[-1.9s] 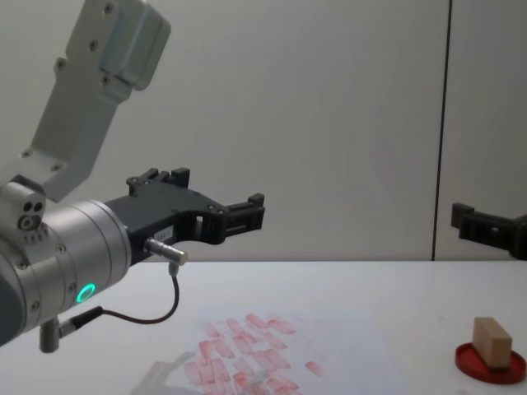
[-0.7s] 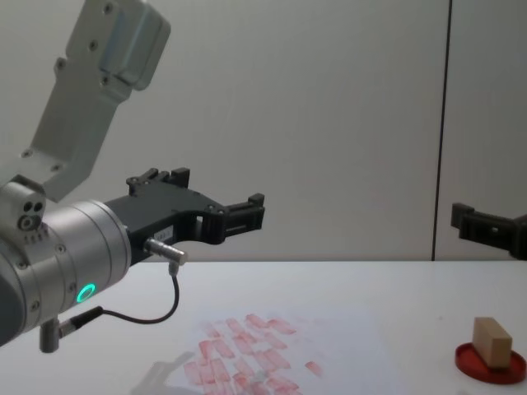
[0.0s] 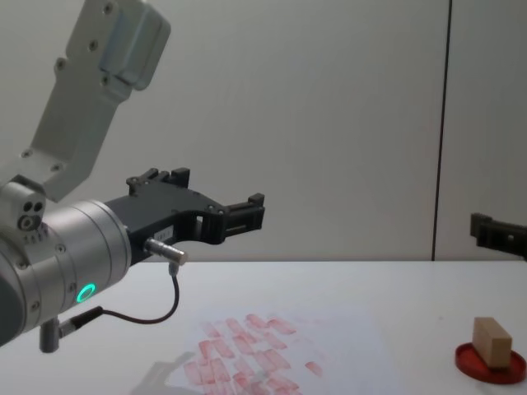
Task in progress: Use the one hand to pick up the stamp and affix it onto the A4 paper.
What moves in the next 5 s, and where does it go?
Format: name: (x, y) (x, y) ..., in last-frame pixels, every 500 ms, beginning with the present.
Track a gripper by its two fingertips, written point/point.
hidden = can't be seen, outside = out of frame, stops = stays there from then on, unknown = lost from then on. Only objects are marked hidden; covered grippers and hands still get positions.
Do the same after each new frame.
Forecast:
wooden block stamp: (492, 342) (492, 342) (492, 342) (492, 342) (492, 342) (491, 343) (492, 338) (468, 301) (401, 273) (352, 293) (345, 292)
right gripper: (476, 225)/(525, 230) (480, 249)/(525, 252) (464, 281)/(525, 280) (452, 303)/(523, 301) (456, 321)/(521, 319) (470, 332)/(507, 330) (477, 330)/(500, 328) (456, 294)/(476, 292) (393, 266)/(412, 265) (342, 284)/(361, 282) (334, 281)/(352, 279)

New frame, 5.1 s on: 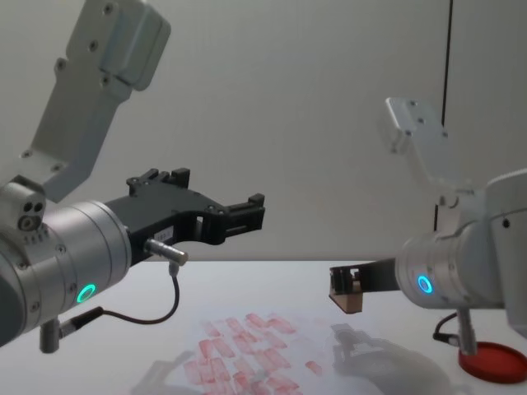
wooden block stamp: (346, 290) (343, 304) (340, 311) (339, 315) (340, 316) (341, 310) (352, 269) (373, 205) (415, 232) (459, 304) (480, 333)
right gripper: (334, 279)/(352, 277) (331, 292)/(349, 290) (328, 299)/(347, 297) (328, 303)/(346, 301) (329, 305)/(347, 304) (329, 303)/(348, 301) (341, 264)/(359, 263) (361, 201)/(380, 200) (404, 225)/(423, 223) (447, 294)/(467, 292) (465, 325)/(491, 322)

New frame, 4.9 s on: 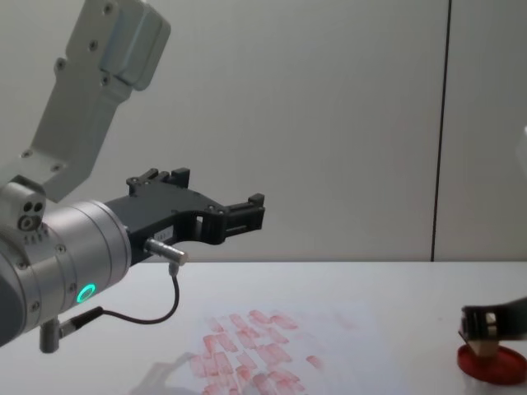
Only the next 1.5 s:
right gripper: (465, 323)/(487, 320) (465, 335)/(508, 328) (456, 298)/(524, 293) (474, 250)/(525, 249)

